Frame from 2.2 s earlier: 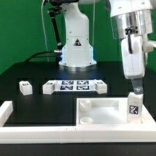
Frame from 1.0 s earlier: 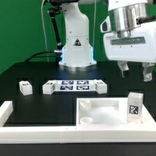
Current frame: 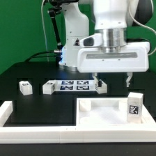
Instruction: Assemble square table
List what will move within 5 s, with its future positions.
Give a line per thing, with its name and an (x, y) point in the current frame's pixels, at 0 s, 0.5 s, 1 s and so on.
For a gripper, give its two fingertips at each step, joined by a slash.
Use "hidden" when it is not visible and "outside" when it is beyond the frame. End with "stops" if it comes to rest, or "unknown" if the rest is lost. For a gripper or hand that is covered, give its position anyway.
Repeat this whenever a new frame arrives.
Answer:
white table leg with tags: (101, 86) (101, 86) (101, 86) (101, 86) (101, 86) (101, 86) (101, 86) (101, 86) (99, 78) (96, 72) (93, 73)
gripper: (101, 87)/(123, 87) (103, 84)/(124, 83) (100, 84)/(118, 83) (99, 84)/(118, 83) (90, 87)/(109, 86) (94, 87)/(112, 86) (97, 87)/(108, 87) (98, 87)/(106, 87) (96, 82)/(104, 81) (93, 74)/(102, 75) (86, 67)/(96, 70)

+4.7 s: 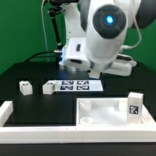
white table leg with tags: (94, 72) (92, 73) (89, 74) (87, 75) (87, 76) (84, 71) (81, 68) (113, 90) (116, 92) (103, 96) (99, 93)
gripper: (91, 72)/(99, 73) (87, 67)/(96, 71) (85, 71)/(93, 77) (85, 72)/(93, 79) (85, 74)/(94, 81) (85, 77)/(95, 83) (78, 65)/(88, 69) (105, 85)/(116, 87) (110, 89)/(122, 91) (97, 93)/(108, 95) (93, 88)/(105, 91)

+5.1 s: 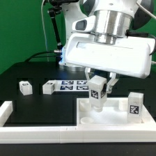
white table leg with tags: (98, 93) (92, 90) (94, 102) (88, 100) (85, 102) (94, 103) (97, 101) (93, 95) (91, 92) (89, 100) (88, 103)
gripper: (93, 88)/(105, 91) (88, 85)/(98, 88) (91, 96)/(102, 99) (85, 95)/(96, 98) (78, 98)/(89, 102) (91, 98)/(102, 101) (94, 98)/(106, 100) (89, 95)/(101, 98) (83, 84)/(95, 86) (84, 96)/(96, 100) (83, 102)/(95, 105)

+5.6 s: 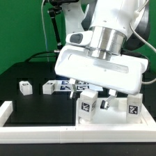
gripper: (77, 100)/(101, 107) (76, 100)/(102, 108) (76, 97)/(102, 104) (68, 83)/(97, 87) (59, 81)/(87, 85) (61, 83)/(88, 86) (68, 93)/(94, 98) (69, 96)/(95, 100) (68, 97)/(94, 102) (75, 97)/(100, 101) (81, 98)/(93, 100)

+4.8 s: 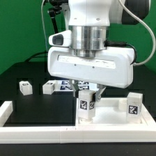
gripper: (79, 98)/(95, 101) (83, 98)/(92, 101) (85, 99)/(87, 103) (86, 100)/(84, 104) (77, 99)/(88, 106) (73, 99)/(97, 103) (79, 100)/(89, 103) (80, 100)/(85, 104) (83, 101)/(80, 106) (76, 100)/(85, 109) (72, 100)/(94, 106)

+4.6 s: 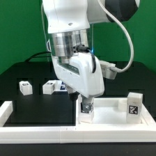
gripper: (75, 101)/(85, 109) (70, 101)/(93, 106) (76, 102)/(85, 106) (75, 102)/(76, 107) (77, 104)/(73, 108) (79, 100)/(87, 108) (77, 101)/(99, 108) (82, 104)/(100, 107) (84, 103)/(92, 107) (88, 103)/(86, 108) (83, 100)/(94, 108)

